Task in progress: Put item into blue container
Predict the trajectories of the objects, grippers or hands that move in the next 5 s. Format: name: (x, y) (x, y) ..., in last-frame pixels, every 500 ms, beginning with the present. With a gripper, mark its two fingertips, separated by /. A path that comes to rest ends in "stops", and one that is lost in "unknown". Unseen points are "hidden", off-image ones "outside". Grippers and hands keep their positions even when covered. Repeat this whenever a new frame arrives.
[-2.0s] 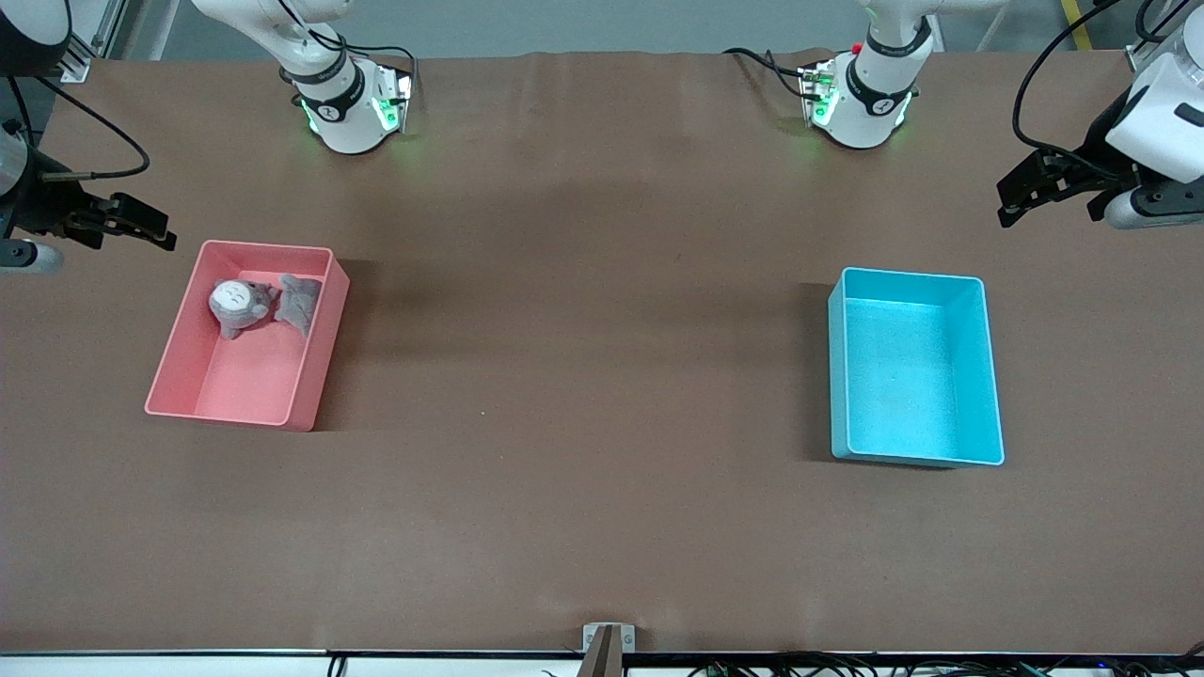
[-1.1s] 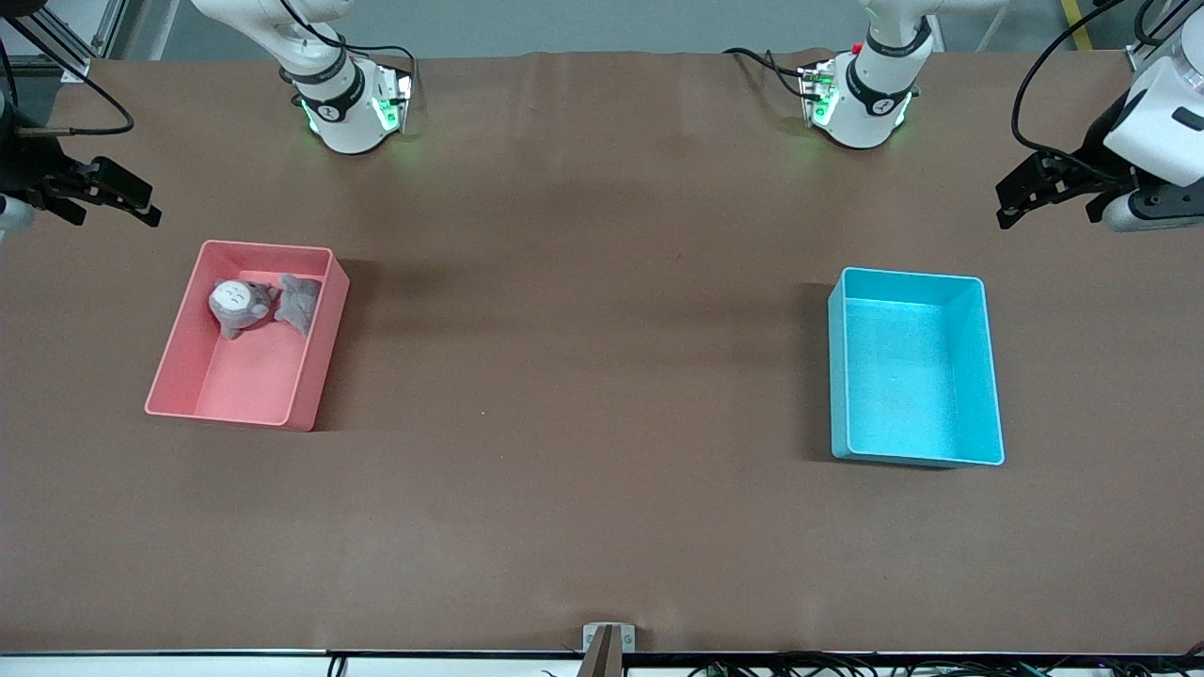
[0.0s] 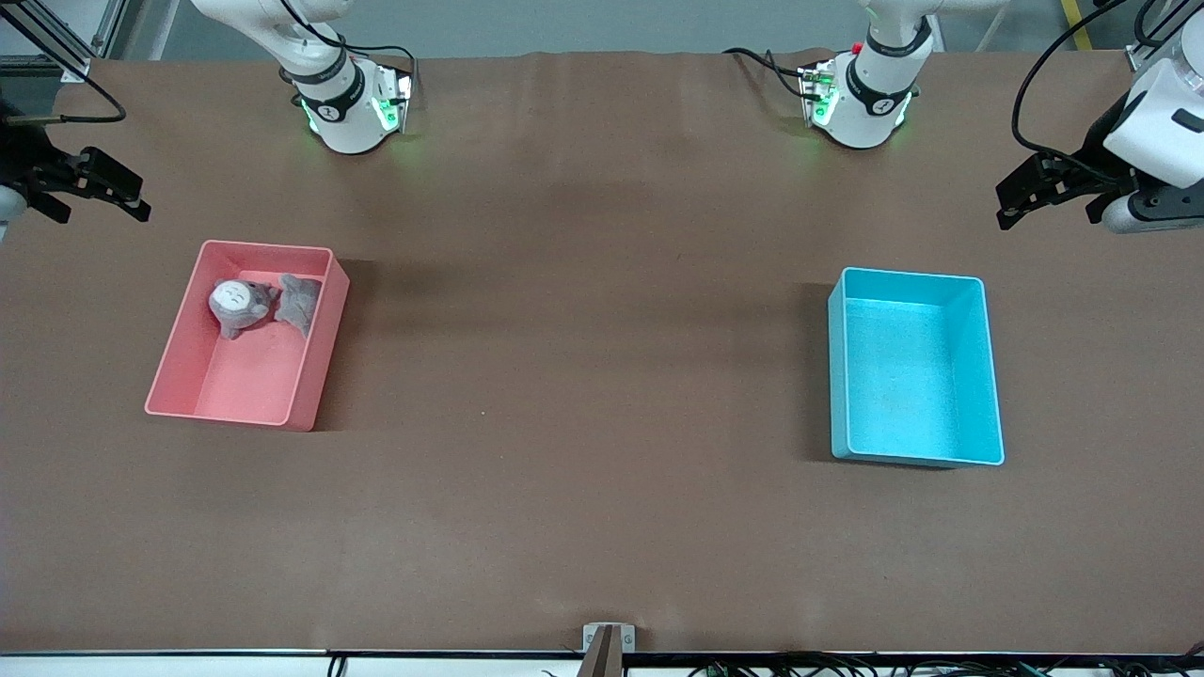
robot's right gripper: (72, 218)/(146, 216) (64, 221)/(139, 220) (65, 230)/(140, 228) (67, 228)/(141, 226) (66, 229)/(141, 227) (96, 268)/(164, 268) (152, 307)/(210, 311) (232, 298)/(278, 307) (265, 285)/(307, 294) (280, 287)/(320, 297) (293, 292)/(320, 299)

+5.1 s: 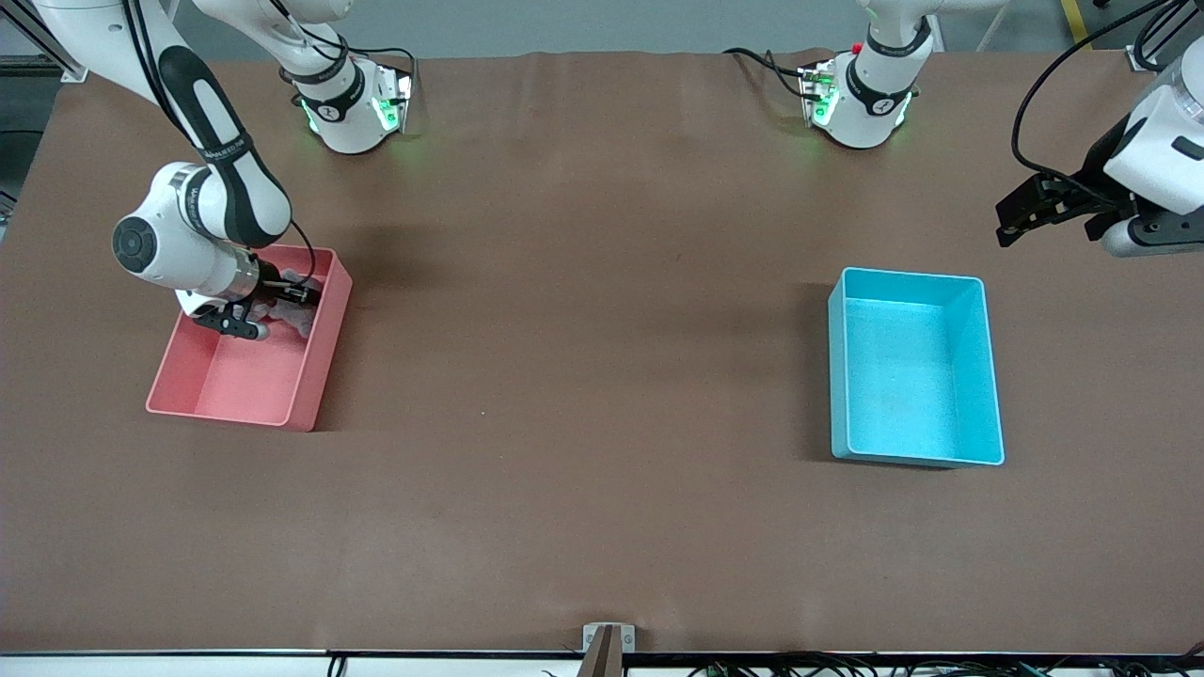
gray plush toy: (295, 305) (281, 308) (248, 308) (388, 318) (468, 340) (537, 364) (566, 374) stops
robot's left gripper: (1002, 241)/(1084, 235) (1002, 242)/(1083, 235) (1000, 243)/(1081, 237) (987, 254)/(1066, 249) (889, 298)/(957, 300) (818, 315)/(877, 315) (737, 327)/(787, 311) (632, 368)/(674, 336) (573, 389)/(598, 349) (561, 390)/(576, 348) (560, 391)/(571, 362)
robot's right gripper: (297, 294)/(318, 299) (287, 298)/(297, 301) (254, 298)/(265, 303) (385, 303)/(396, 311) (528, 328)/(535, 336) (575, 355)/(582, 365) (556, 352)/(583, 390) (415, 348)/(461, 380) (261, 333)/(318, 349) (167, 321)/(224, 329) (187, 321)/(240, 305)

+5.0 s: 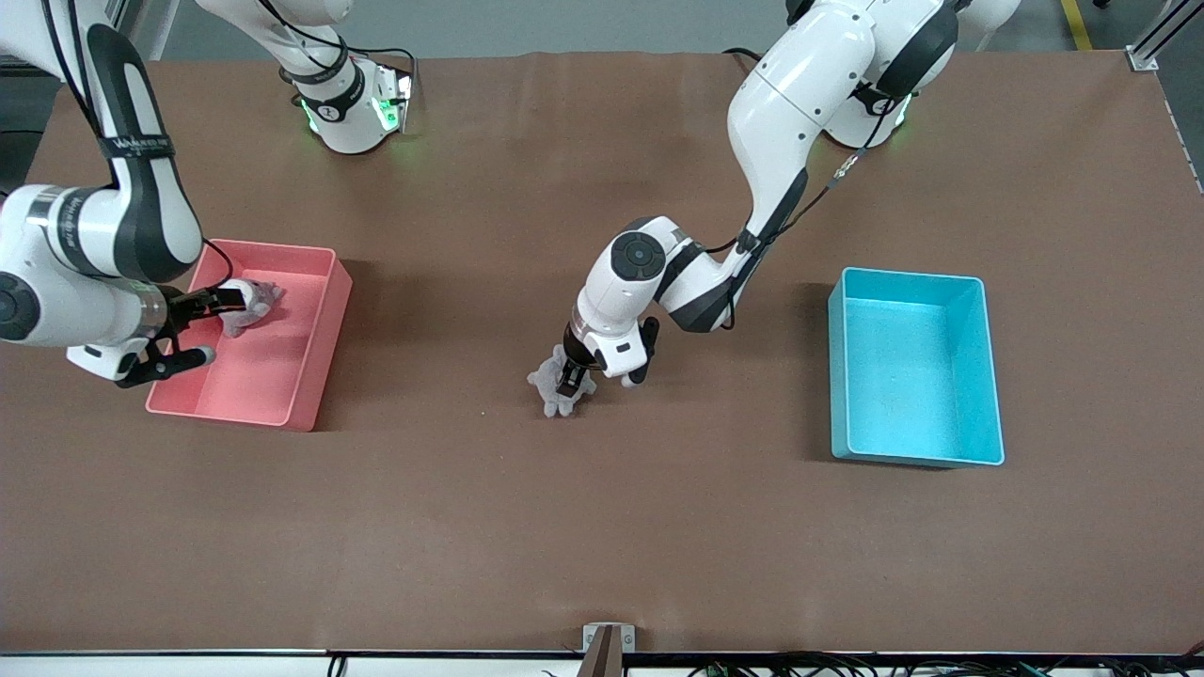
gray plush toy: (561, 382) (605, 405) (739, 435) (877, 431) (915, 406) (910, 393) hidden (914, 412) stops
robot's left gripper: (560, 391)/(571, 362) (594, 397)/(599, 391) (749, 438)/(759, 434) (893, 438)/(905, 437) (935, 410)/(943, 409) (923, 394)/(959, 390) (868, 383)/(927, 371) (810, 371)/(866, 353) (754, 369)/(806, 347) (731, 376)/(781, 351) (717, 376)/(766, 351)
robot's right gripper: (187, 321)/(240, 305) (210, 325)/(258, 303) (213, 327)/(260, 299) (206, 325)/(253, 298) (248, 327)/(288, 297) (237, 324)/(277, 296) (228, 317)/(266, 287) (225, 317)/(262, 286) (221, 316)/(256, 284) stops

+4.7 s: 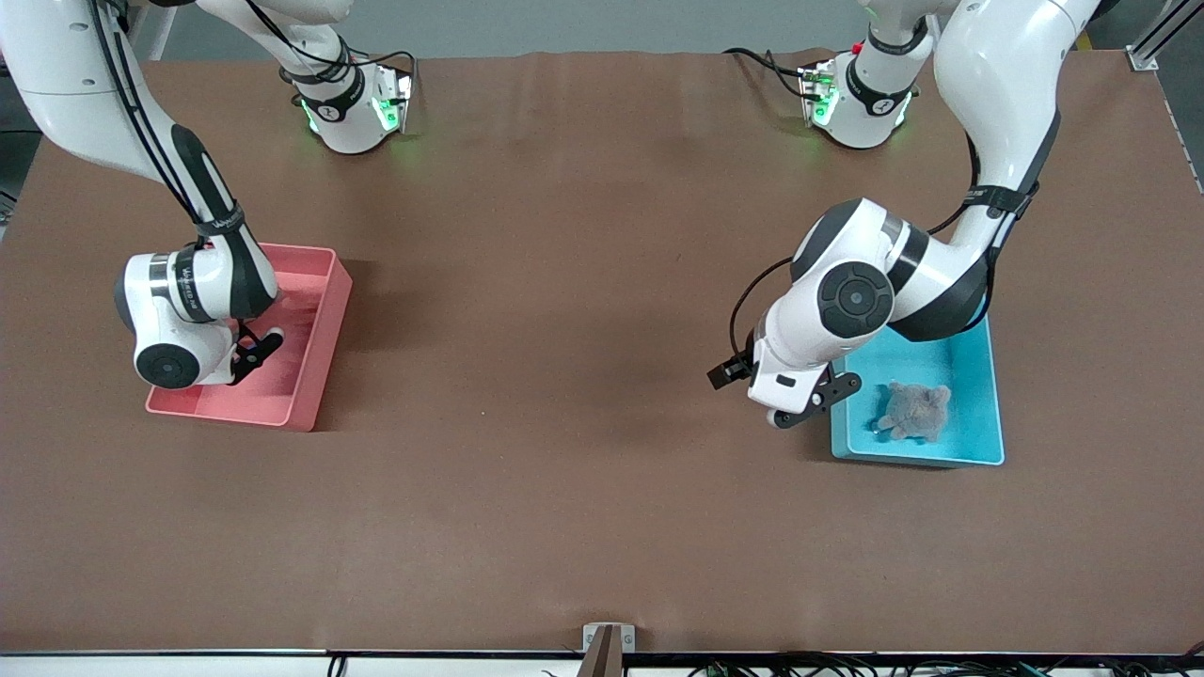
gray and white plush toy: hidden hidden hidden (245, 303) (246, 325) (305, 342) (441, 350) (563, 357) (579, 357) stops
robot's right gripper: (218, 314)/(251, 284) (228, 305)/(243, 290) (230, 301)/(236, 295) (227, 300)/(233, 295) (231, 327)/(239, 323) (288, 337)/(297, 336) (447, 340)/(456, 343) (563, 336)/(570, 339) (579, 339)/(587, 343) (561, 341)/(595, 360) (451, 360)/(502, 380)

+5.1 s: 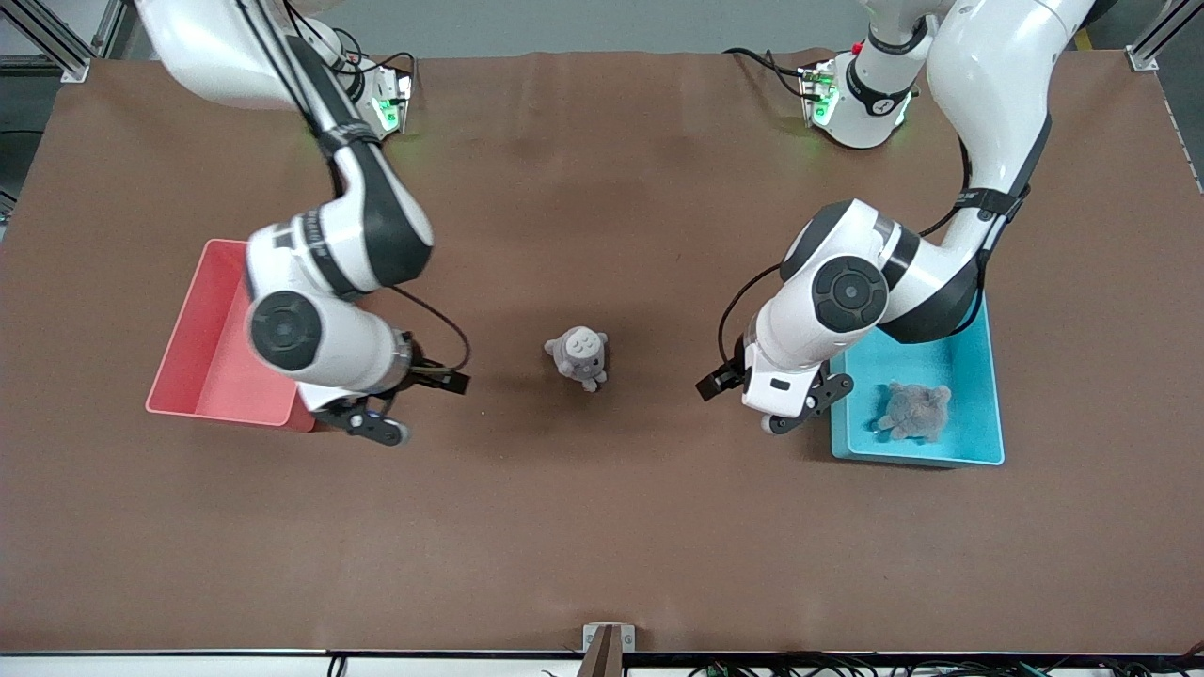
gray and white plush toy: (579, 355) (579, 355) (579, 355) (579, 355) (579, 355) (579, 355) (579, 355) (579, 355) (583, 356) (591, 359) (617, 374)
robot's left gripper: (710, 390)/(757, 361) (701, 401)/(749, 376) (687, 407)/(736, 385) (679, 412)/(727, 391) (662, 408)/(707, 386) (635, 394)/(676, 372) (584, 378)/(620, 354) (550, 363)/(584, 339) (558, 359)/(581, 343) (574, 359)/(576, 358) (597, 377)/(597, 377)
robot's right gripper: (404, 363)/(458, 380) (272, 358)/(334, 363) (152, 329)/(220, 330) (74, 319)/(145, 318) (58, 315)/(131, 312) (88, 316)/(158, 314) (85, 314)/(155, 312) (87, 314)/(158, 311) (66, 309)/(141, 306) (67, 298)/(141, 295) (79, 283)/(152, 278)

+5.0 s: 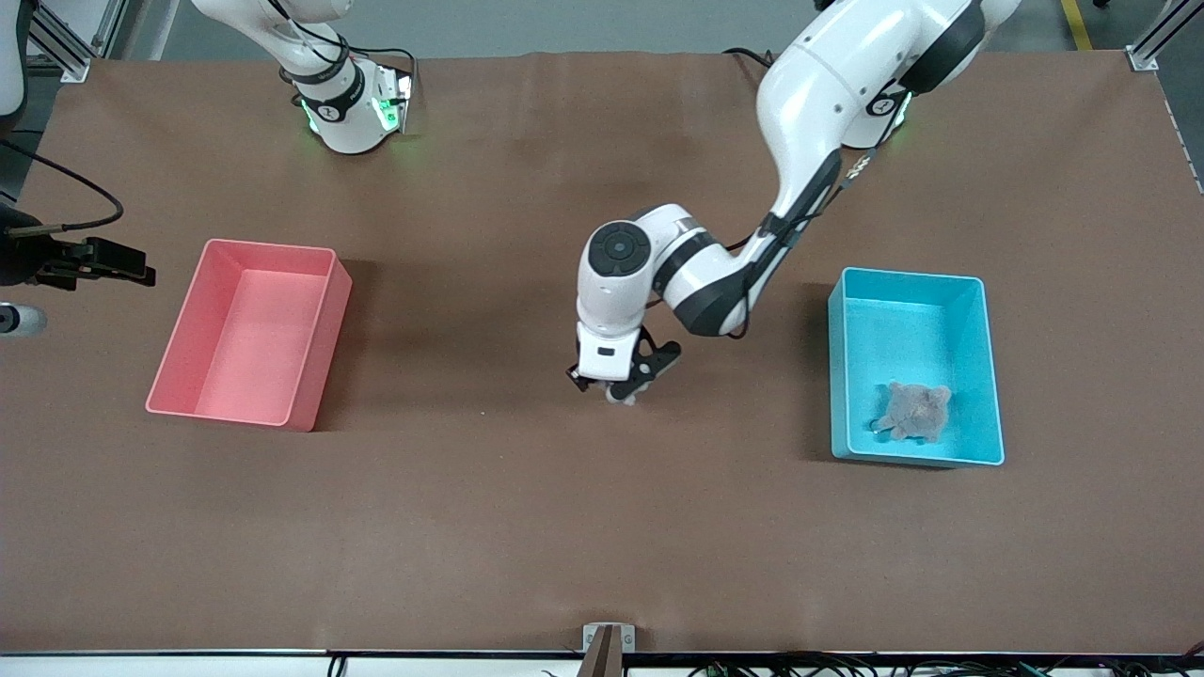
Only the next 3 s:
gray and white plush toy: (617, 374) (726, 379) (870, 357) (948, 349) (944, 345) (917, 324) (909, 315)
robot's left gripper: (597, 377)/(597, 377) (704, 378)/(704, 378) (862, 347)/(862, 347) (934, 334)/(939, 333) (952, 351)/(996, 340) (1009, 358)/(1084, 342) (1025, 312)/(1107, 301)
robot's right gripper: (79, 283)/(152, 278) (75, 264)/(148, 260) (83, 245)/(155, 240) stops

